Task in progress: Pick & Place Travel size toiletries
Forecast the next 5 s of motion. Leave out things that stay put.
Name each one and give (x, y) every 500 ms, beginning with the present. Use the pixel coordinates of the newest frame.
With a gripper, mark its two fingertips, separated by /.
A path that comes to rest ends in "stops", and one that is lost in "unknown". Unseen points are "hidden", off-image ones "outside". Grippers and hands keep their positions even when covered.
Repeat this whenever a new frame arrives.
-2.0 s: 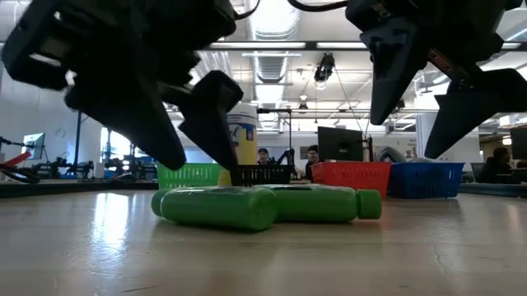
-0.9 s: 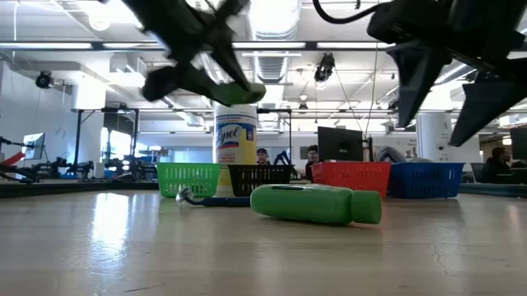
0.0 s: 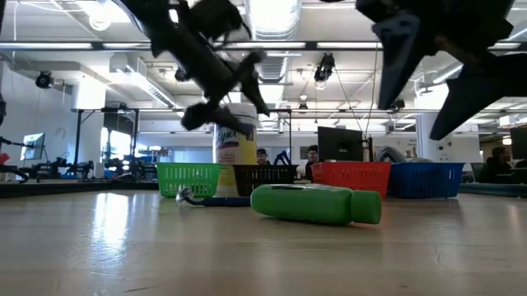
green travel-size bottle: (315, 204) (310, 205) (305, 206) (289, 177) (259, 117) (253, 150) (254, 162) (253, 164) hidden hidden hidden
robot's left gripper: (250, 130)/(268, 114) (179, 64)/(168, 41) (145, 83)/(130, 69) (136, 81)/(121, 65) (139, 74)/(128, 61) (145, 72)/(138, 62) (148, 76)/(145, 67) (149, 77)/(147, 67) (148, 81)/(146, 71) stops
robot's right gripper: (384, 113)/(432, 141) (324, 128)/(361, 162) (305, 197)/(336, 195) (289, 223)/(315, 221) (242, 110)/(261, 120) (247, 138)/(265, 146) (238, 135)/(266, 149) (245, 146)/(264, 154) (254, 157)/(260, 160) (257, 167)/(257, 167) (286, 139)/(306, 145)

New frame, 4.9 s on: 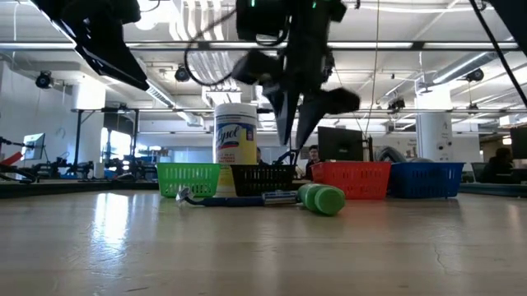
green travel-size bottle: (321, 199) (321, 199) (327, 199) (288, 145) (260, 142) hidden hidden hidden hidden hidden hidden
robot's right gripper: (285, 145)/(296, 148) (294, 170)/(345, 176) (316, 211)/(348, 212) (264, 126)/(281, 132) (251, 154)/(268, 160) (248, 140)/(275, 151) (226, 129)/(235, 139) (271, 161)/(287, 167) (253, 172)/(275, 179) (264, 188)/(282, 191) (268, 196)/(284, 199)

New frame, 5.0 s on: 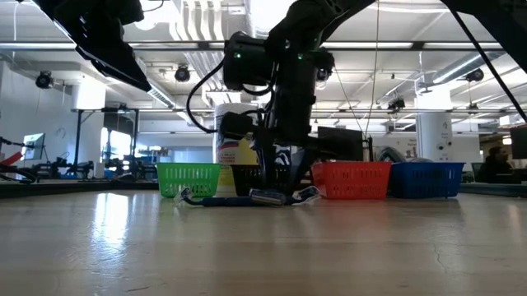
blue disposable razor: (219, 200) (219, 200) (219, 200) (219, 200) (219, 200) (219, 200) (219, 200) (219, 200) (219, 200) (217, 196) (213, 167)
blue disposable razor: (270, 197) (297, 196) (318, 181) (338, 167) (351, 158) hidden hidden hidden hidden hidden hidden
blue disposable razor: (280, 199) (280, 199) (280, 199) (280, 199) (280, 199) (280, 199) (280, 199) (280, 199) (280, 199) (283, 200) (294, 203)
robot's left gripper: (150, 83)/(145, 74) (151, 82)/(146, 72) (156, 73)/(152, 61) (160, 61)/(156, 45) (162, 69)/(161, 55) (191, 89)/(195, 75) (217, 142)/(219, 138) (215, 178)/(212, 179) (215, 212)/(215, 219) (215, 218)/(214, 220) (204, 174)/(204, 174)
robot's right gripper: (268, 196)/(284, 199) (279, 203)/(283, 203) (267, 140)/(269, 141) (328, 135)/(330, 135) (343, 173)/(346, 173) (347, 174)/(358, 172) (332, 130)/(344, 131) (342, 114)/(353, 114) (349, 108)/(363, 108) (354, 108)/(365, 107) (353, 102)/(359, 103)

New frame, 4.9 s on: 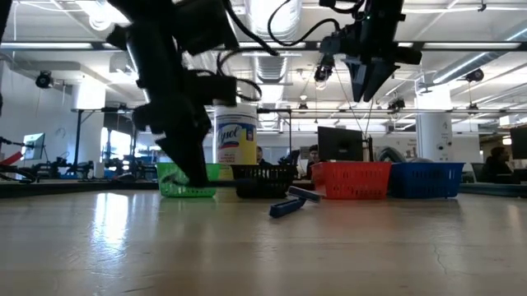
blue disposable razor: (208, 183) (230, 106) (240, 75) (254, 79) (255, 84) (264, 90) (308, 118) (343, 141) hidden hidden hidden
robot's left gripper: (208, 187)/(208, 187) (218, 98)/(218, 98) (240, 75)/(239, 73) (254, 79)/(254, 78) (256, 82)/(256, 81) (256, 83)/(255, 82) (259, 78)/(259, 72) (233, 95)/(232, 91) (220, 102)/(218, 96) (206, 115)/(199, 112) (188, 107)/(178, 105)
robot's right gripper: (357, 102)/(364, 102) (310, 88)/(313, 91) (296, 60)/(297, 73) (280, 62)/(282, 78) (280, 65)/(281, 74) (280, 68)/(280, 69) (299, 92)/(299, 93) (347, 147)/(350, 147) (341, 155)/(356, 157) (323, 142)/(355, 153) (274, 171)/(318, 180)

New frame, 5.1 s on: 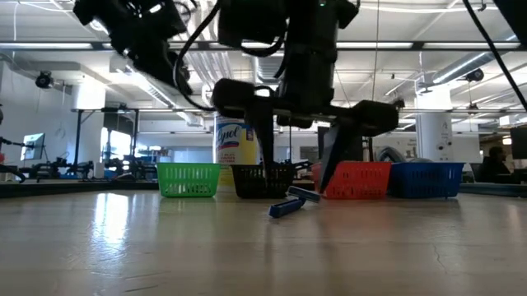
blue disposable razor: (294, 203) (295, 203) (323, 137) hidden hidden hidden hidden hidden hidden hidden hidden
robot's left gripper: (190, 93)/(183, 90) (184, 66)/(179, 61) (185, 66)/(178, 62) (185, 67)/(180, 61) (184, 69)/(182, 63) (187, 66)/(185, 59) (190, 64)/(189, 55) (195, 66)/(196, 57) (208, 68)/(209, 57) stops
robot's right gripper: (274, 184)/(320, 190) (285, 222)/(307, 222) (322, 173)/(323, 173) (361, 148)/(362, 148) (353, 170)/(358, 170) (338, 157)/(358, 160) (297, 71)/(316, 85) (295, 23)/(303, 57) (361, 10)/(352, 53) (403, 14)/(382, 53) (394, 61)/(382, 91)

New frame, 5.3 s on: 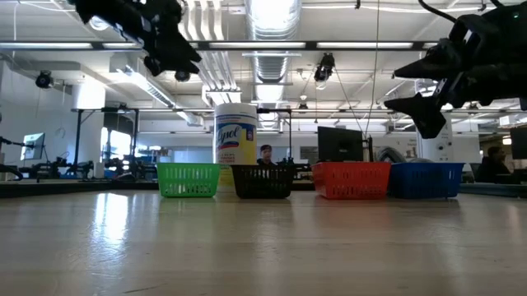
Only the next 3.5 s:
robot's left gripper: (198, 68)/(200, 58) (142, 42)/(131, 27) (118, 14)/outside (116, 12)/outside (117, 14)/outside (118, 15)/outside stops
robot's right gripper: (394, 75)/(384, 103) (393, 78)/(385, 103) (393, 80)/(386, 103) (394, 78)/(385, 106) (398, 73)/(386, 106) (438, 26)/(407, 55) (458, 39)/(420, 58) (454, 45)/(421, 65)

